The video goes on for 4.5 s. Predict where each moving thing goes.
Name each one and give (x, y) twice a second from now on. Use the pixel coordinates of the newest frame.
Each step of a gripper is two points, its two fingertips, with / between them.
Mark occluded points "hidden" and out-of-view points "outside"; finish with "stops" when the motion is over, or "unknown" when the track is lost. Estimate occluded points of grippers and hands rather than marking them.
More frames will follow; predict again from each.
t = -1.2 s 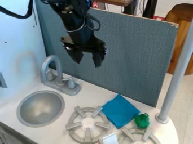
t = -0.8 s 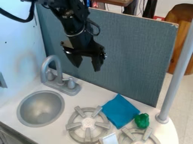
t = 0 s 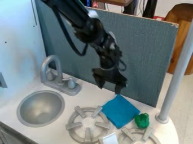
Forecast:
blue cloth: (120, 111) (120, 111) (120, 111) (120, 111) (117, 109) (107, 104) (90, 98) (92, 99) (100, 101) (108, 102)
black robot gripper: (101, 88)/(117, 94) (105, 96)/(120, 102) (106, 99)/(120, 105) (105, 102)/(120, 108) (101, 103)/(115, 109) (90, 99)/(104, 103) (73, 96)/(87, 99) (77, 98)/(91, 100) (92, 102)/(106, 105) (106, 105)/(120, 110)

